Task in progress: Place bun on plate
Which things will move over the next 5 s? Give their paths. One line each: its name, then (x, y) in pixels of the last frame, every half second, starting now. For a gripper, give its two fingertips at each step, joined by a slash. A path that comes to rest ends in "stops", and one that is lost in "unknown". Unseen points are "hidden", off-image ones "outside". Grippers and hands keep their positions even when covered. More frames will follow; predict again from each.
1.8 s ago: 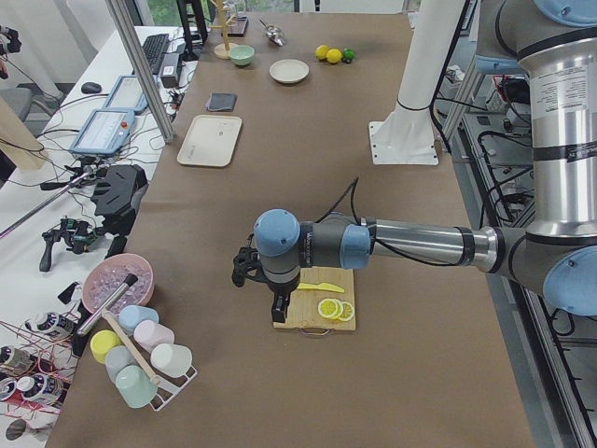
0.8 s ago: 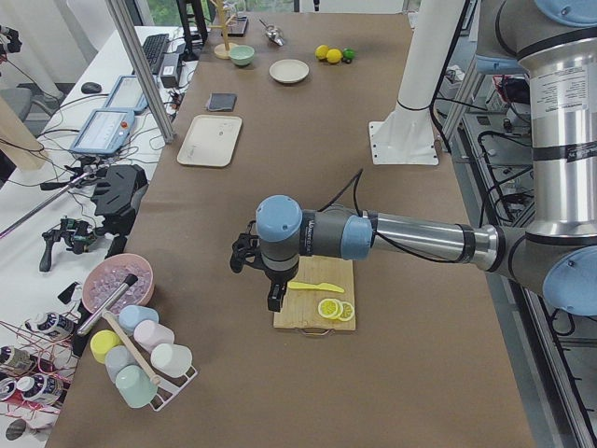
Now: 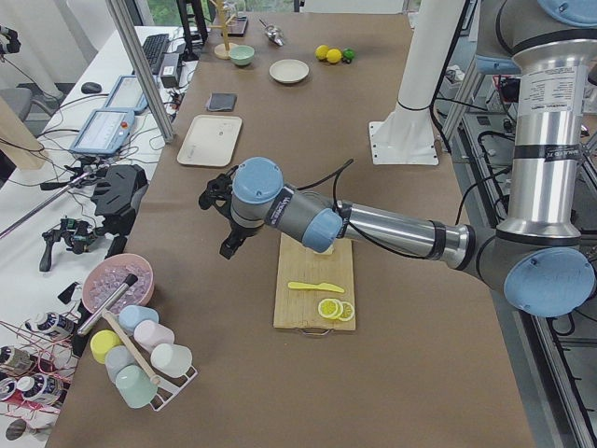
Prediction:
cream round plate: (289, 71) (289, 71) (289, 71) (289, 71) (289, 72) (288, 73) (287, 78) (286, 103) (294, 129) (297, 139) (299, 144)
left gripper: (225, 258)/(227, 253) (230, 254)/(232, 250) (230, 253)/(232, 248) (230, 251)/(232, 248) (230, 251)/(232, 247) (230, 251)/(232, 247) (230, 251)/(232, 247) (231, 253)/(233, 248) (232, 254)/(234, 250) (247, 253)/(249, 249) (266, 252)/(268, 247)
right gripper: outside (298, 21)/(299, 20) (294, 37)/(296, 35) (291, 55)/(293, 53) (291, 62)/(293, 59) (292, 64)/(294, 62) (294, 70)/(296, 68) (293, 94)/(295, 91) (302, 119)/(304, 116) (296, 109)/(298, 106) (285, 88)/(287, 85)

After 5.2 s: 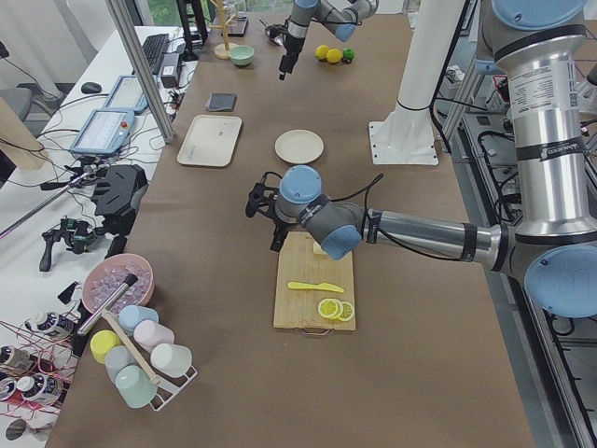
pale bun: (323, 248) (323, 248) (323, 248) (323, 248) (323, 248) hidden hidden hidden hidden (298, 147) (298, 147)
left gripper: (274, 251)/(276, 246) (293, 254)/(294, 249) (311, 257)/(312, 252) (317, 257)/(319, 249) (315, 241)/(317, 231) (306, 204)/(307, 196) (298, 168)/(298, 160) (294, 154)/(294, 147) (293, 151)/(294, 144) (292, 148)/(293, 141) (278, 158)/(279, 152)
right gripper: (281, 79)/(283, 77) (282, 52)/(283, 50) (282, 25)/(284, 24) (283, 18)/(285, 18) (284, 18)/(285, 17) outside outside outside outside outside outside

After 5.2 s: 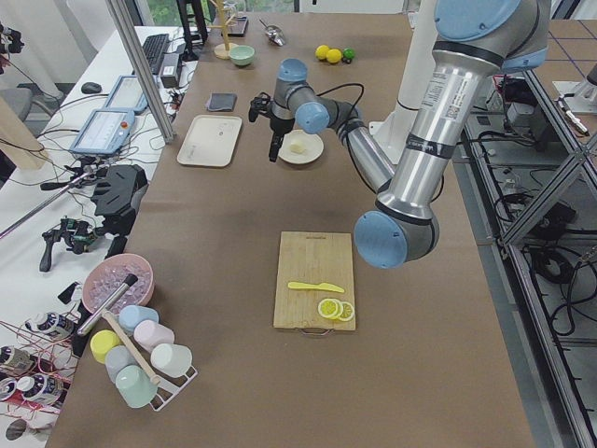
left gripper: (272, 162)/(273, 157) (220, 244)/(212, 238) (232, 306)/(225, 301) (251, 354)/(245, 350) (268, 363)/(262, 362) (273, 364)/(271, 361) stops

